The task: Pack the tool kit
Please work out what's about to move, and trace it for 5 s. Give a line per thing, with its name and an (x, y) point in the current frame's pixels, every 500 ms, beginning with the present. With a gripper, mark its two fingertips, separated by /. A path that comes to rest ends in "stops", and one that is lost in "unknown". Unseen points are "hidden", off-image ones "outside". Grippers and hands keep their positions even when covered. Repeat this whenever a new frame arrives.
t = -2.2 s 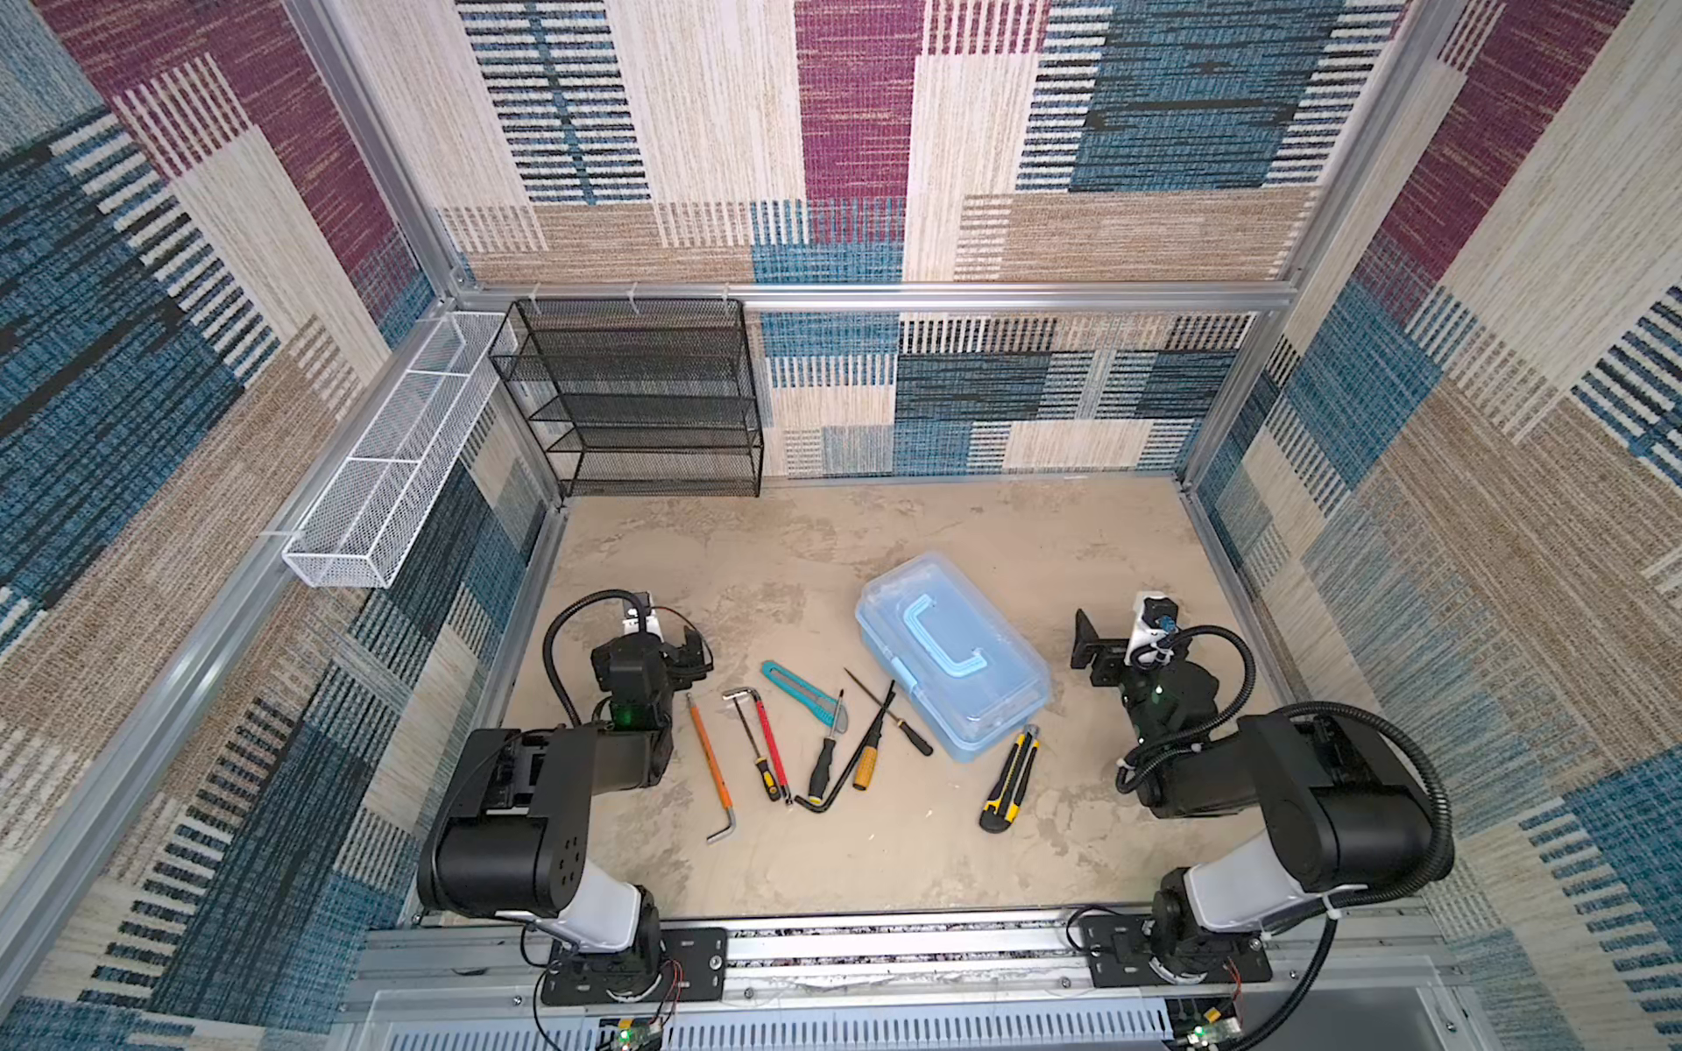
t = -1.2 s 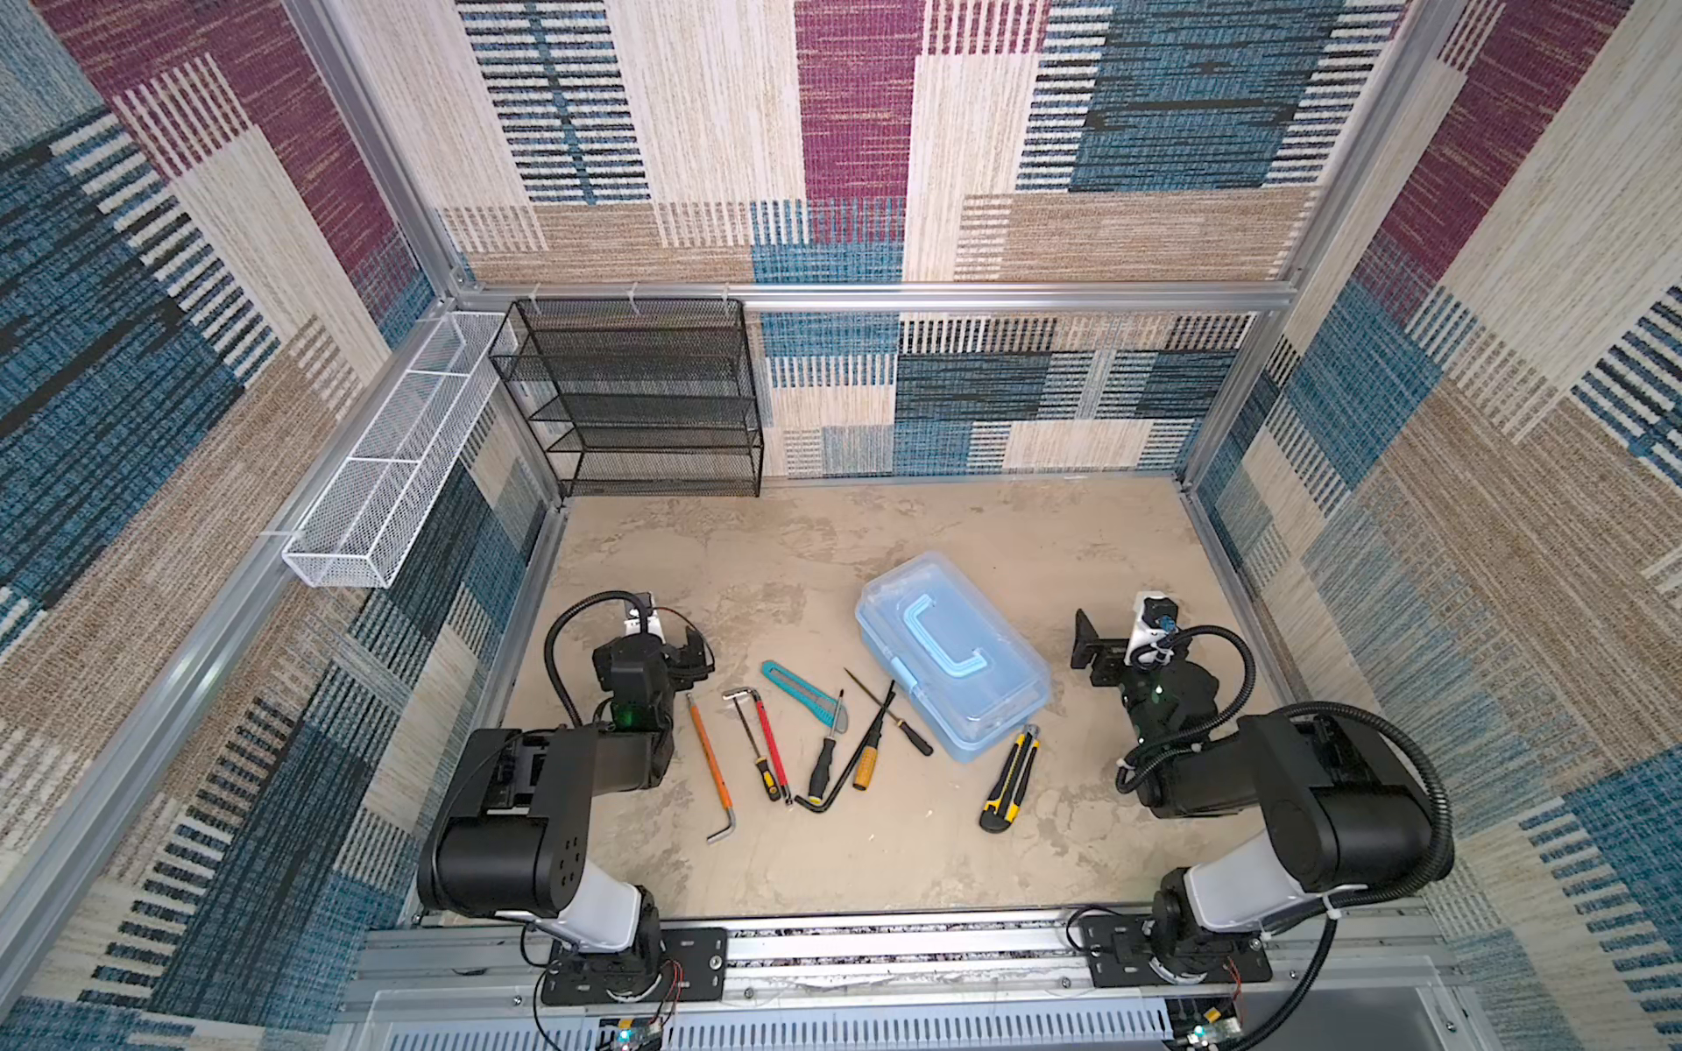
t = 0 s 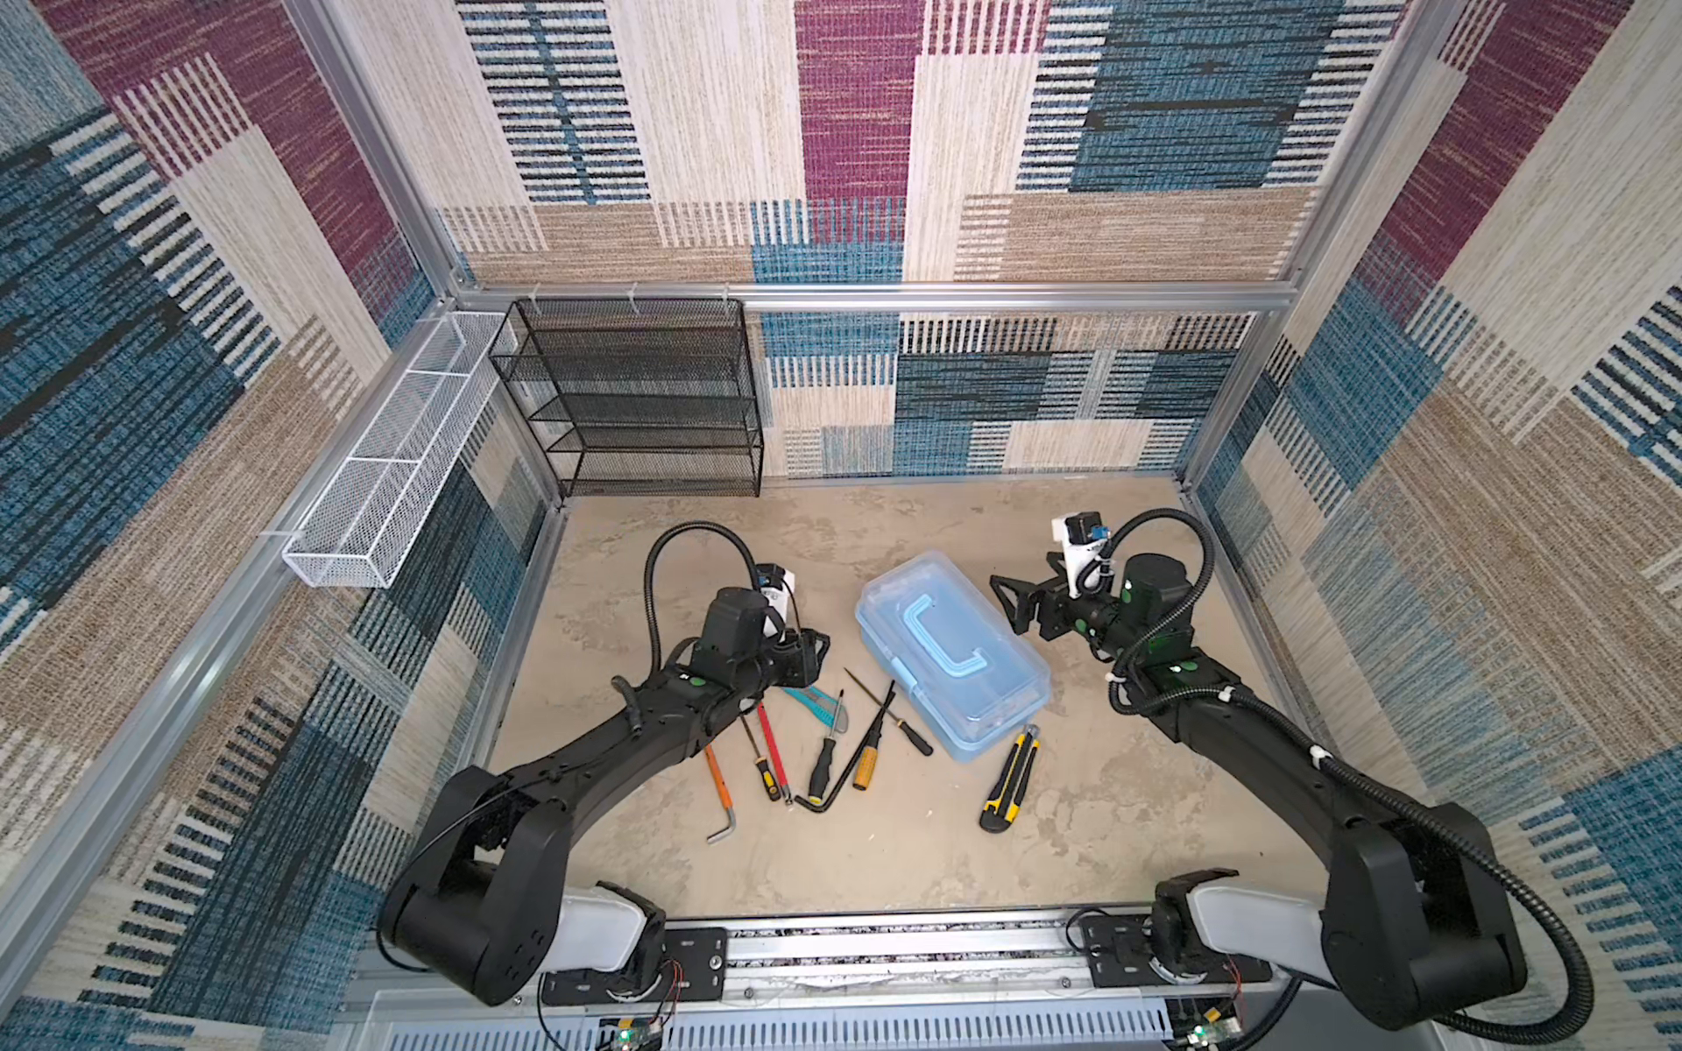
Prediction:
blue toolbox with clear lid: (951, 657) (951, 657) (985, 636) (999, 627) (1007, 623) (1007, 623) (999, 617) (996, 610) stops
robot's left gripper: (798, 640)/(828, 641) (876, 659)/(899, 661) (913, 636)/(937, 636) (917, 621)/(944, 620) (904, 641)/(938, 639) (915, 639)/(952, 634) (922, 646)/(959, 635) (926, 632)/(961, 616) (935, 617)/(967, 595) stops
robot's right gripper: (995, 577)/(1049, 556) (989, 603)/(1043, 583) (983, 606)/(1037, 589) (995, 593)/(1054, 580) (1002, 598)/(1063, 589) (998, 592)/(1047, 585) (988, 588)/(1032, 582) (988, 575)/(1032, 572) stops

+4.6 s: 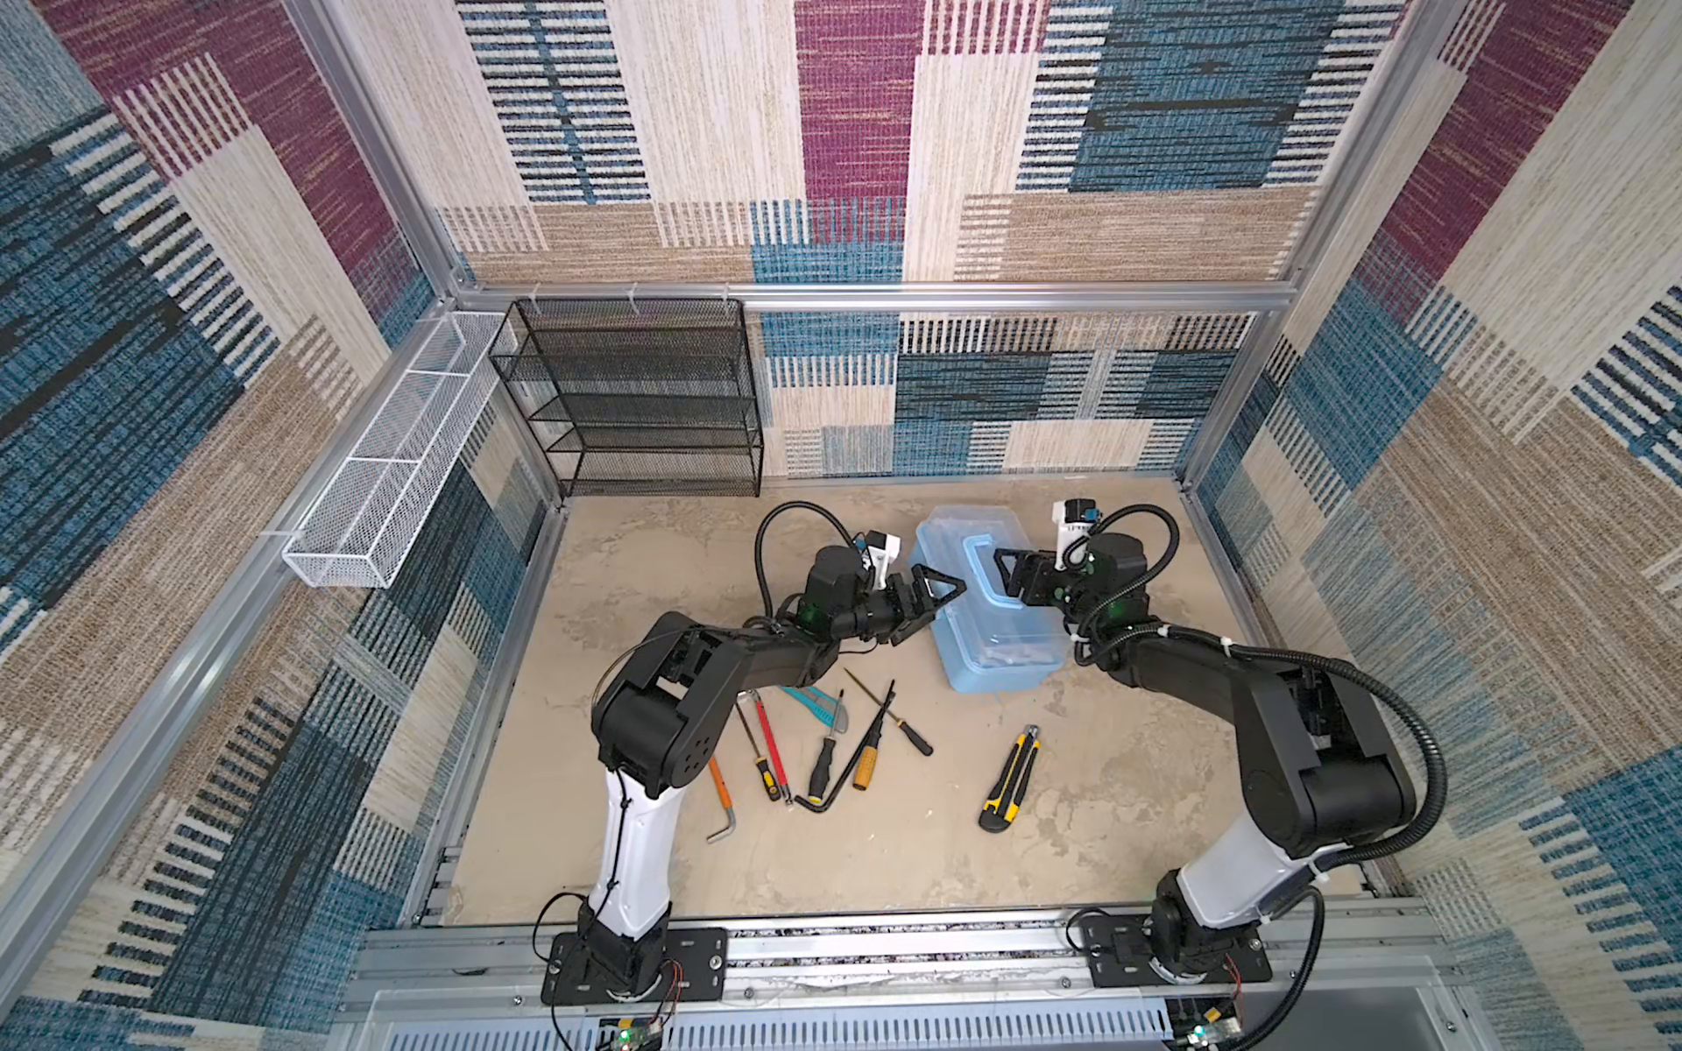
blue toolbox with clear lid: (988, 602) (986, 602) (987, 599) (988, 595) (988, 591) (988, 592) (976, 596) (955, 605) stops
robot's left gripper: (939, 614)/(967, 588) (934, 617)/(958, 586) (938, 605)/(957, 575) (937, 597)/(952, 570) (937, 591)/(948, 564) (938, 588)/(945, 563) (936, 581)/(942, 556) (939, 556)/(939, 537) (912, 551)/(917, 529) (879, 563)/(894, 542) (907, 597)/(926, 580)
robot's right gripper: (992, 563)/(1031, 566) (992, 564)/(1026, 567) (990, 567)/(1033, 569) (991, 569)/(1034, 571) (994, 566)/(1034, 571) (999, 569)/(1036, 575) (997, 570)/(1032, 578) (989, 593)/(1022, 602) (981, 608)/(1012, 618) stops

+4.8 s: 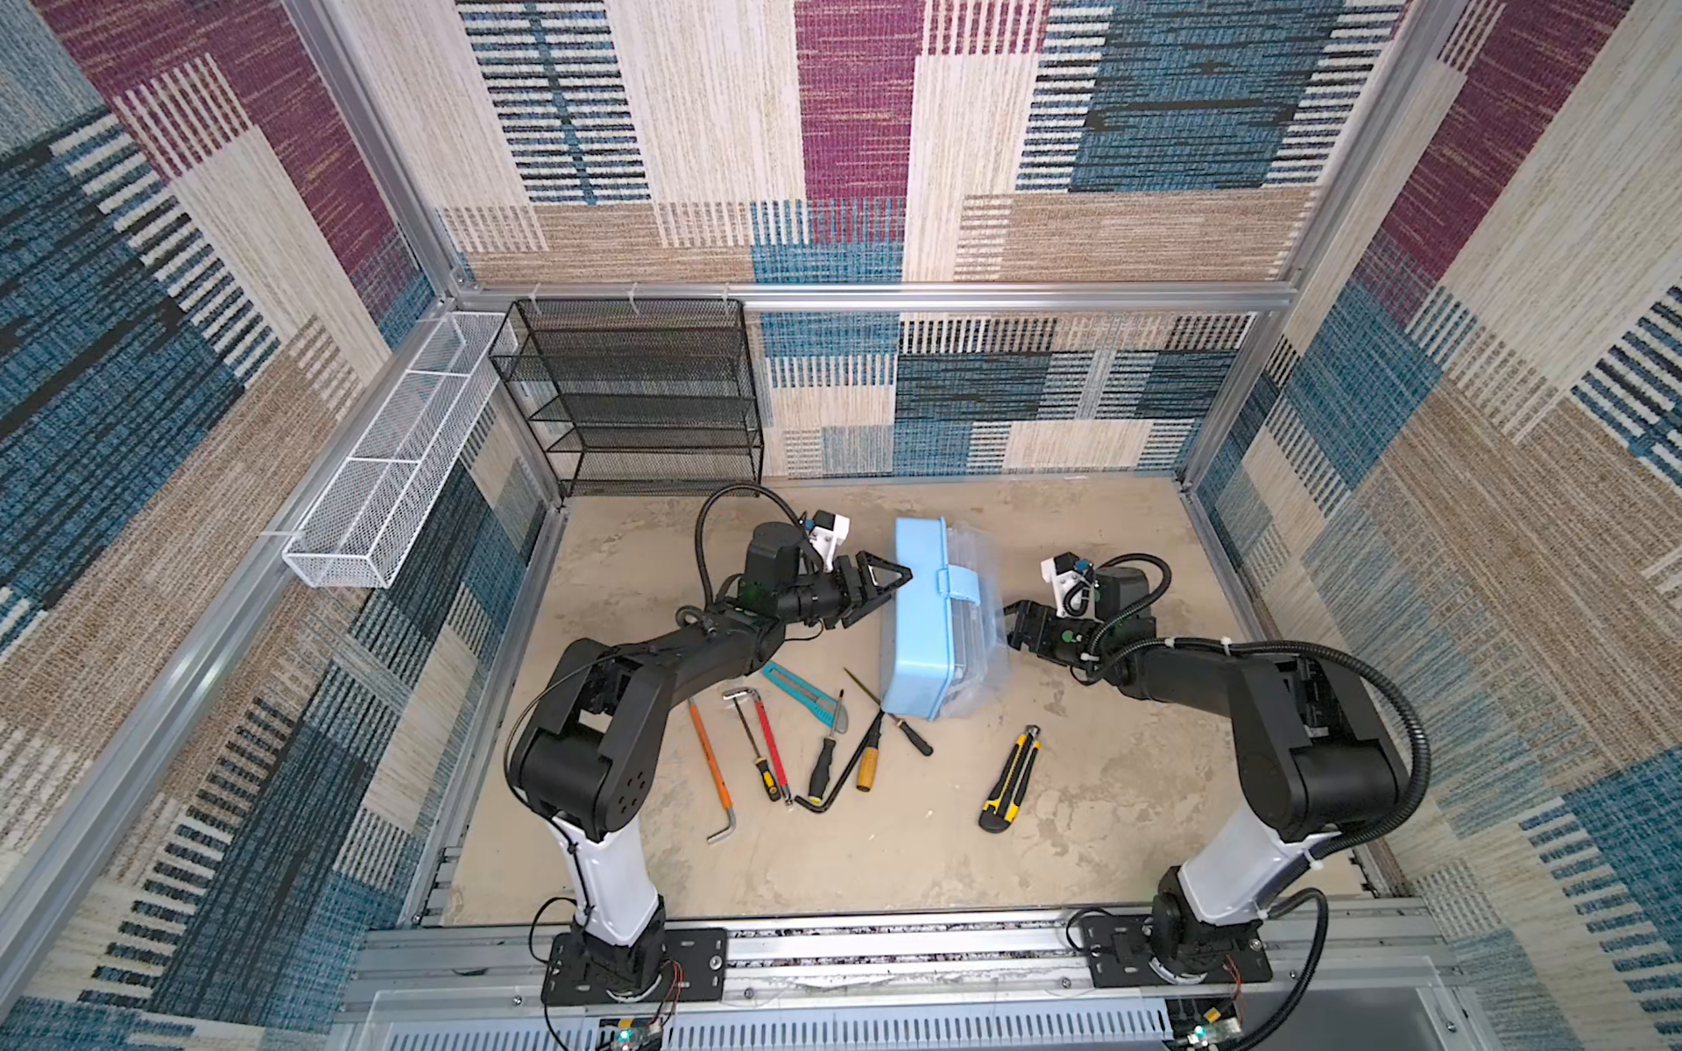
blue toolbox with clear lid: (941, 620) (964, 602) (971, 595) (956, 604) (946, 610) (946, 609) (942, 607) (938, 611) (936, 617) (938, 616) (947, 606)
robot's left gripper: (891, 593)/(910, 575) (918, 588)/(938, 571) (906, 609)/(922, 590) (879, 603)/(899, 582) (854, 611)/(884, 590) (791, 623)/(846, 607) (793, 625)/(854, 622) (826, 621)/(878, 616) (878, 609)/(919, 601) (905, 601)/(936, 590) (924, 589)/(945, 574)
robot's right gripper: (984, 619)/(1014, 631) (993, 589)/(1022, 604) (997, 562)/(1030, 574) (974, 570)/(1015, 575) (951, 576)/(1000, 576) (940, 579)/(988, 576) (939, 577)/(984, 574) (940, 576)/(980, 579) (947, 574)/(979, 585) (951, 570)/(979, 584) (965, 565)/(992, 584)

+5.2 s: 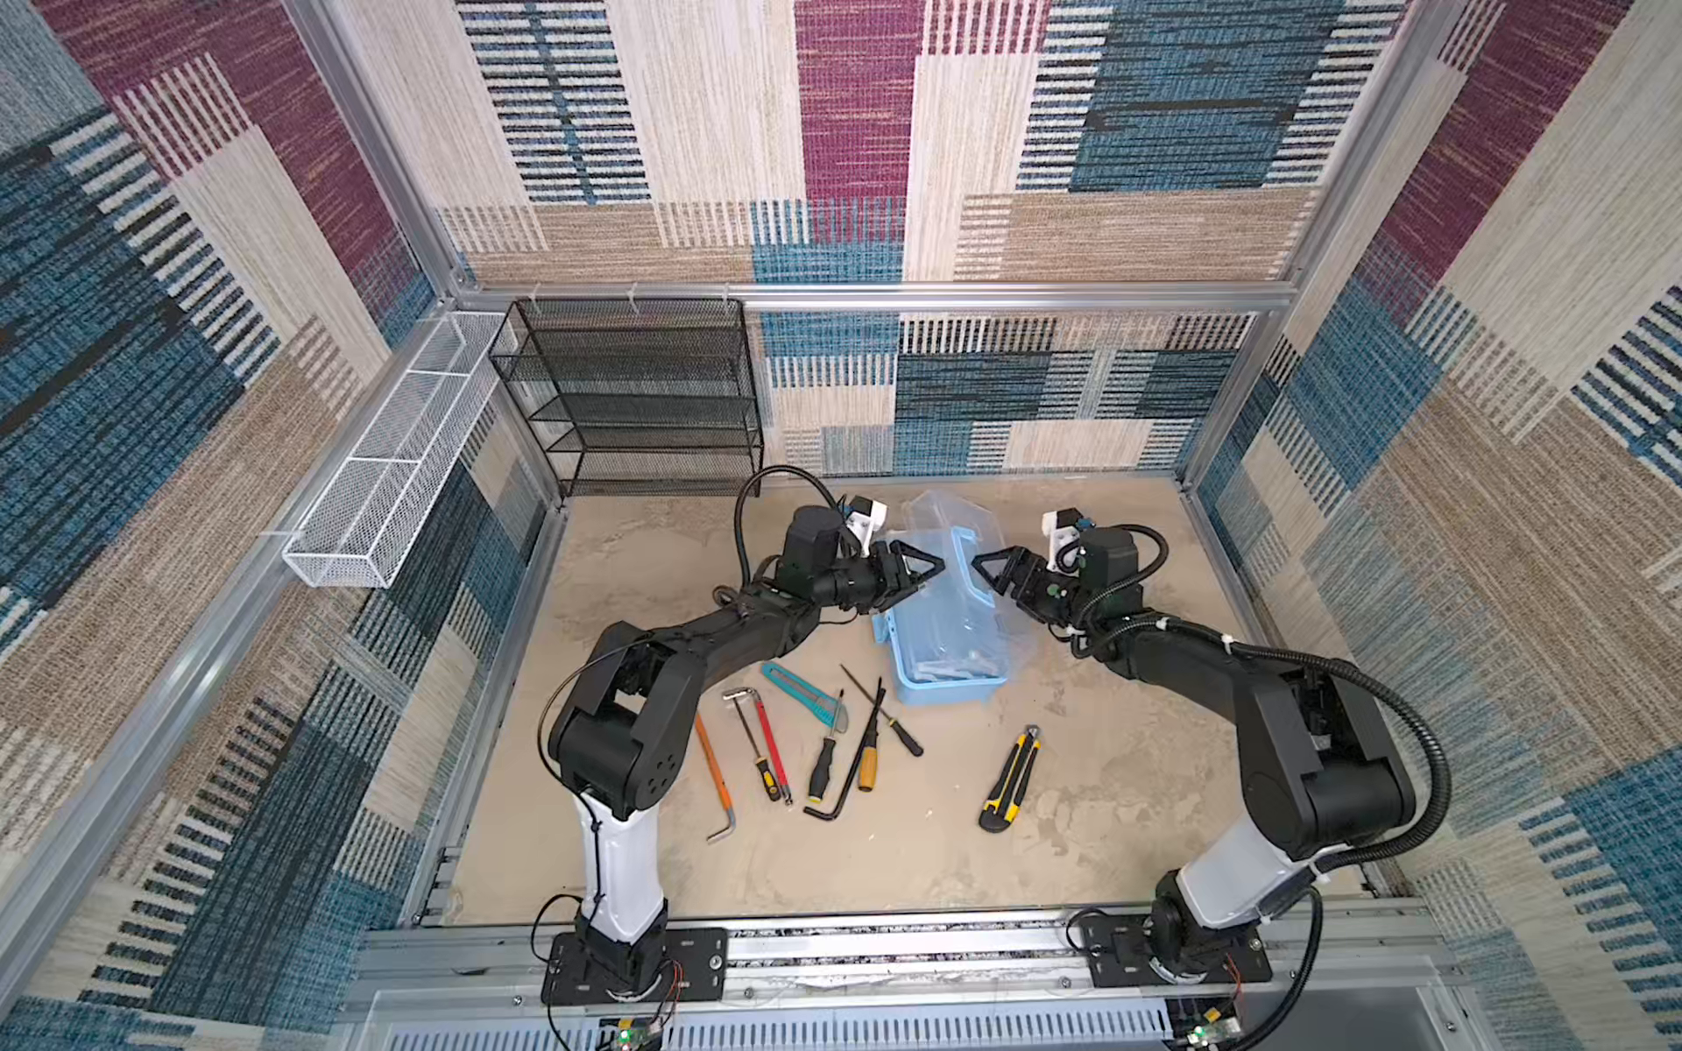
robot's left gripper: (931, 581)/(947, 567) (943, 565)/(952, 556) (953, 548)/(959, 541) (963, 537)/(969, 530) (978, 532)/(986, 526) (991, 535)/(1011, 525) (998, 545)/(1029, 537) (966, 559)/(1002, 552) (887, 602)/(932, 593) (834, 626)/(893, 617) (807, 643)/(864, 632)
robot's right gripper: (971, 561)/(997, 580) (976, 550)/(1007, 574) (984, 546)/(1021, 569) (1002, 556)/(1042, 577) (1045, 573)/(1089, 597) (1071, 582)/(1118, 608) (1094, 594)/(1144, 623) (1093, 599)/(1143, 627) (1084, 604)/(1129, 627) (1080, 644)/(1122, 675) (1015, 721)/(1060, 752)

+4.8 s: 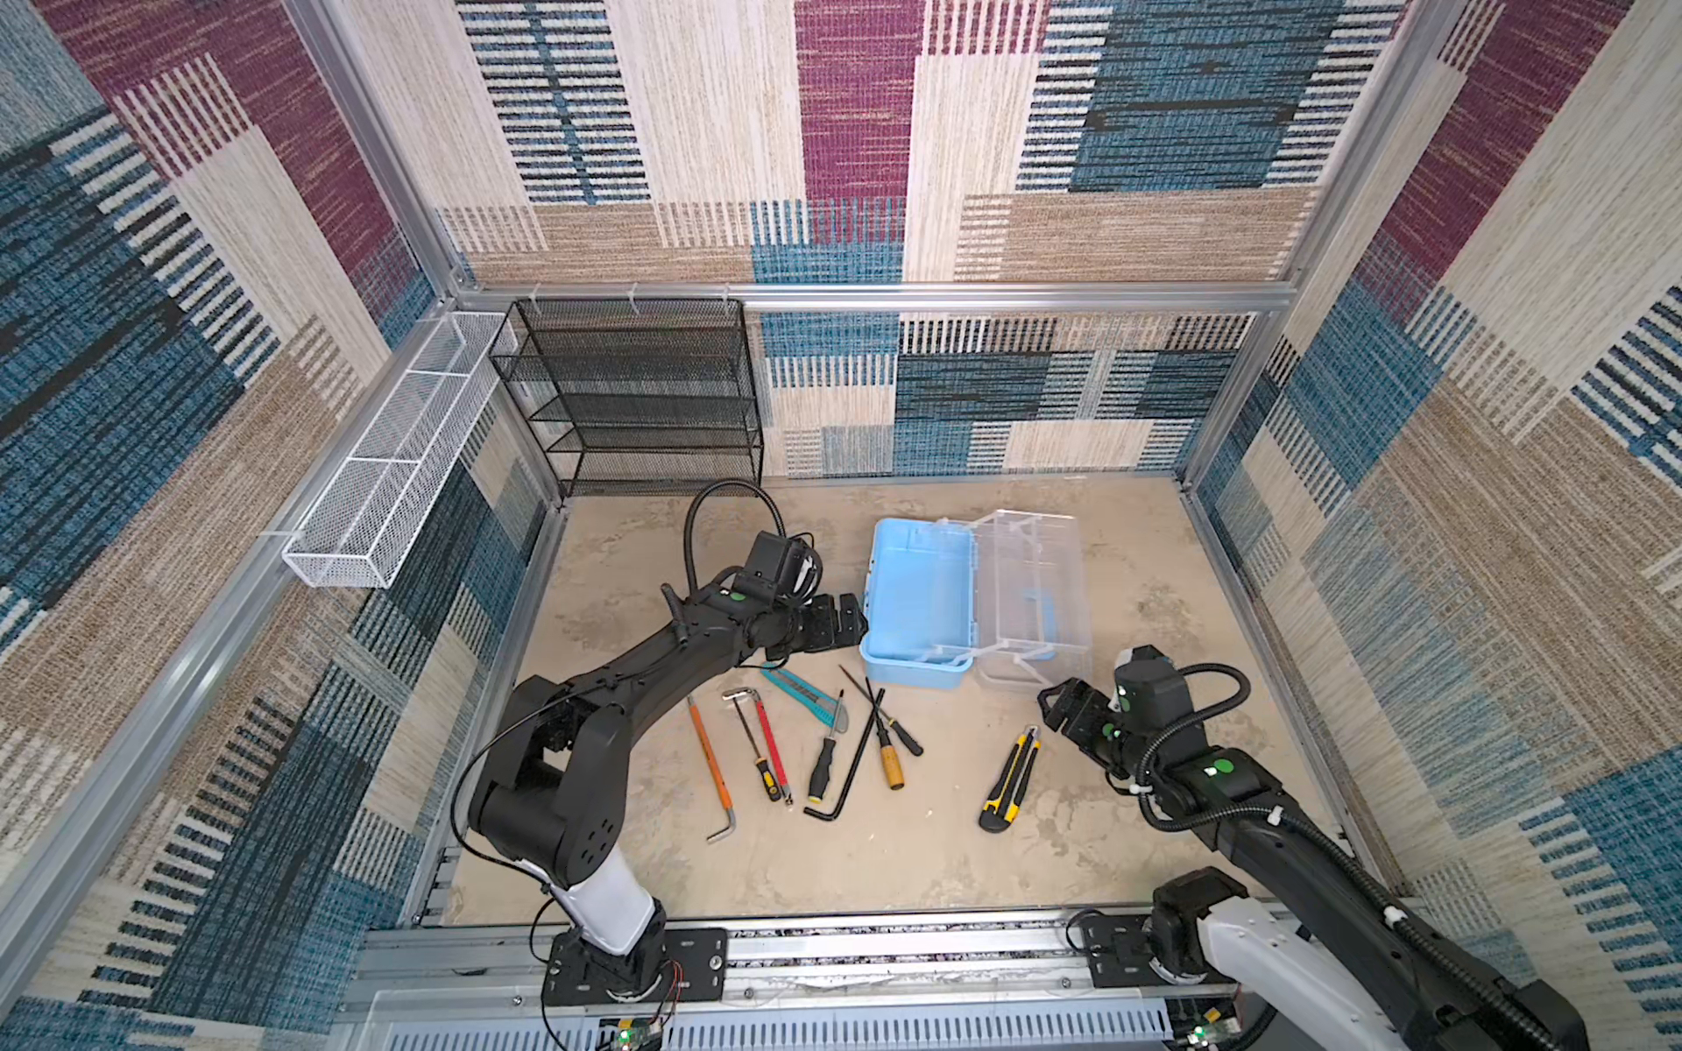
yellow and black utility knife: (1009, 780) (1009, 780) (1009, 780) (993, 774) (976, 767) (955, 760) (942, 716) (960, 622) (971, 589) stops
robot's left gripper: (810, 638)/(867, 627) (800, 651)/(857, 639) (789, 649)/(846, 635) (777, 650)/(833, 635) (770, 656)/(826, 638) stops
robot's right gripper: (1040, 695)/(1082, 728) (988, 754)/(1035, 781) (992, 765)/(1033, 778) (1002, 761)/(1027, 765) (968, 748)/(991, 749) (936, 740)/(955, 737) (920, 704)/(938, 701) (947, 595)/(967, 596) (959, 560)/(980, 561) (962, 569)/(985, 570) (949, 555)/(990, 557)

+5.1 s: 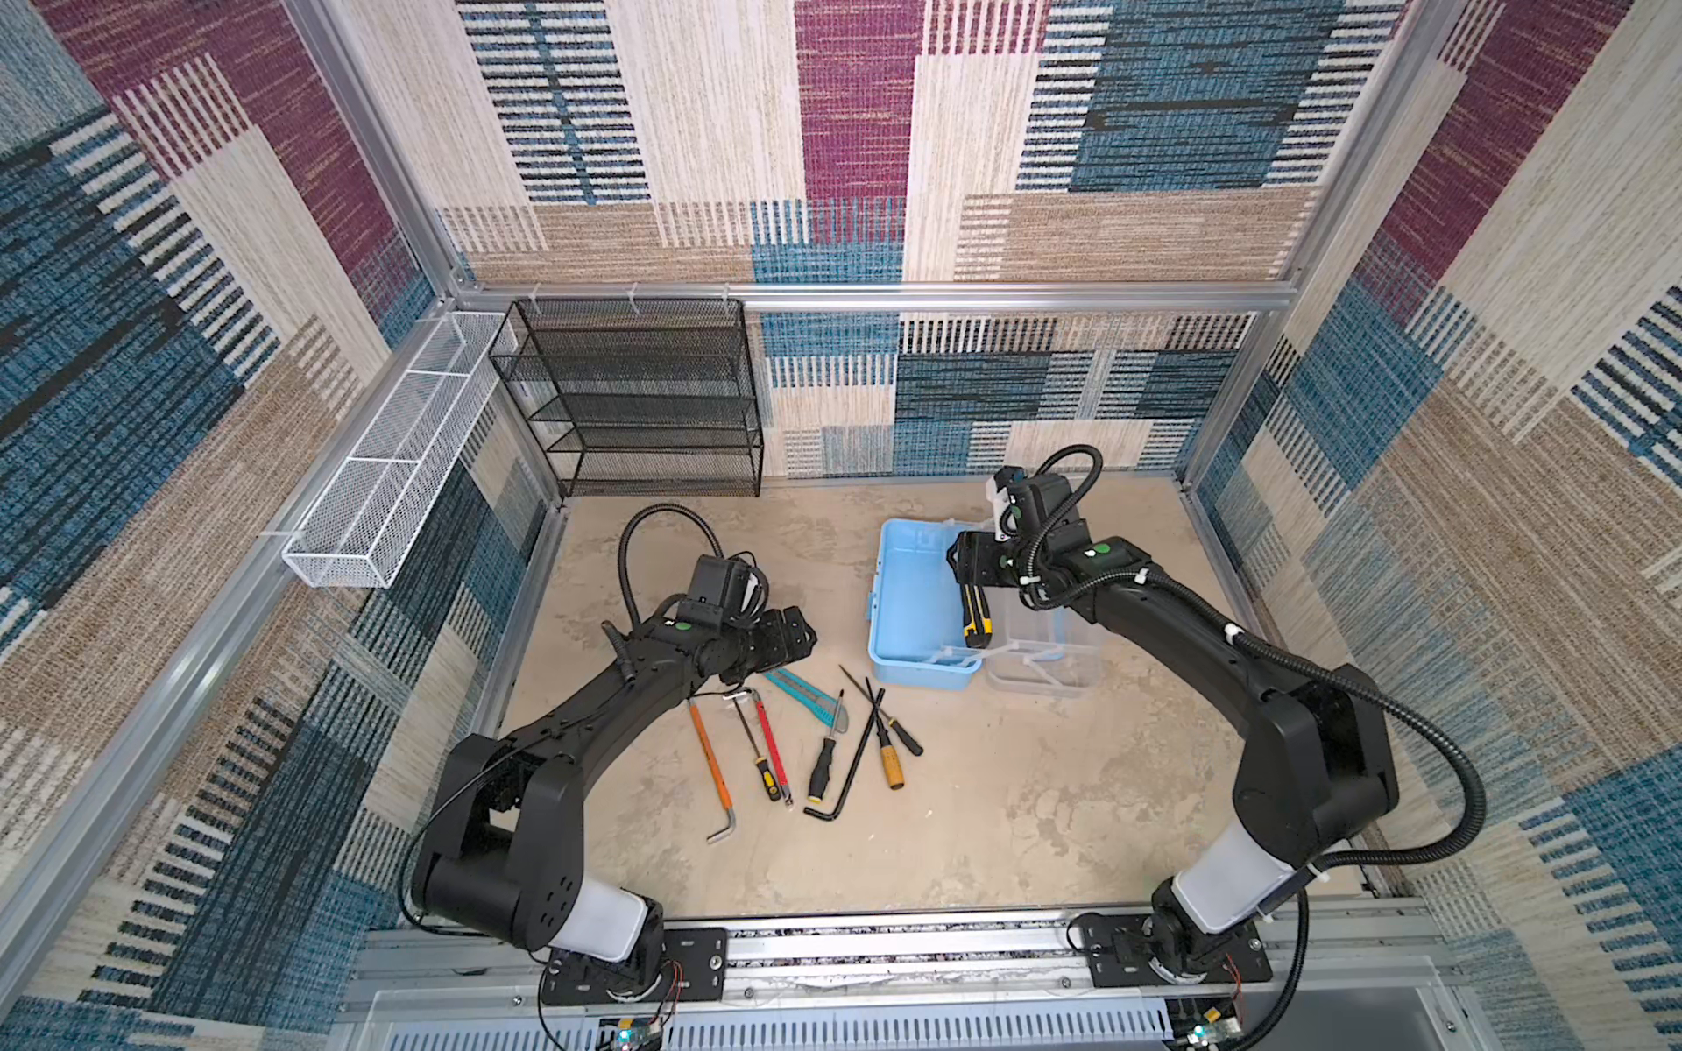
robot's left gripper: (766, 656)/(815, 637) (772, 682)/(820, 662) (781, 705)/(830, 686) (780, 704)/(828, 689) (779, 694)/(821, 684) (783, 680)/(811, 674) (790, 654)/(808, 650) (779, 644)/(814, 640) (787, 685)/(822, 683) stops
robot's right gripper: (949, 554)/(993, 556) (963, 552)/(1023, 553) (1002, 558)/(1061, 563) (1037, 565)/(1095, 573) (1047, 570)/(1105, 580) (1051, 574)/(1109, 584) stops

